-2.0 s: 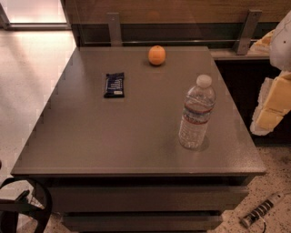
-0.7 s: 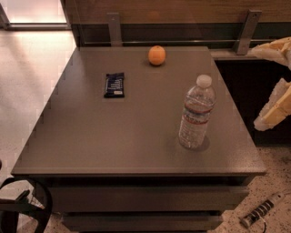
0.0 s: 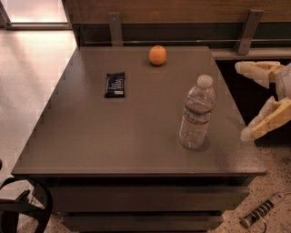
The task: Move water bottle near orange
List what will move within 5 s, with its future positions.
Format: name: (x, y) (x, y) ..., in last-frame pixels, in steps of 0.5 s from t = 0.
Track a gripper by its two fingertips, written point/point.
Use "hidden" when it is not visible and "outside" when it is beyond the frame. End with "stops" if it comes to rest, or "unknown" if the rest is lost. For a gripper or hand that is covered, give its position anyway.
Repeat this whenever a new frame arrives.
clear plastic water bottle: (197, 114) (197, 114) (197, 114) (197, 114) (196, 112) (195, 110) (195, 111) (208, 94) (226, 67) (236, 44) (228, 29)
robot gripper: (236, 66)/(243, 137) (226, 72)/(235, 138) (216, 77)/(221, 135) (205, 81)/(205, 128) (199, 86)/(196, 119) (196, 91)/(192, 113) (195, 91)/(191, 113) (208, 75)/(204, 94) (225, 50)/(221, 64) (235, 29)/(231, 38) (225, 17)/(221, 25)

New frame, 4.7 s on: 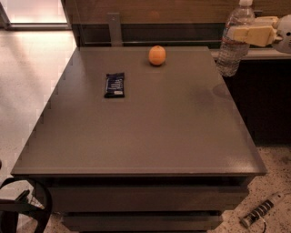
clear plastic water bottle: (235, 38) (224, 25) (212, 23) (199, 28) (188, 36) (182, 41) (182, 38) (186, 40) (187, 40) stops
robot gripper: (234, 25)/(229, 33) (221, 13)/(217, 21) (209, 13)/(204, 20) (196, 18)/(191, 25) (186, 25)/(181, 32) (179, 30)/(174, 37) (179, 27)/(173, 34) (182, 28)/(177, 35) (184, 29)/(179, 36) stops

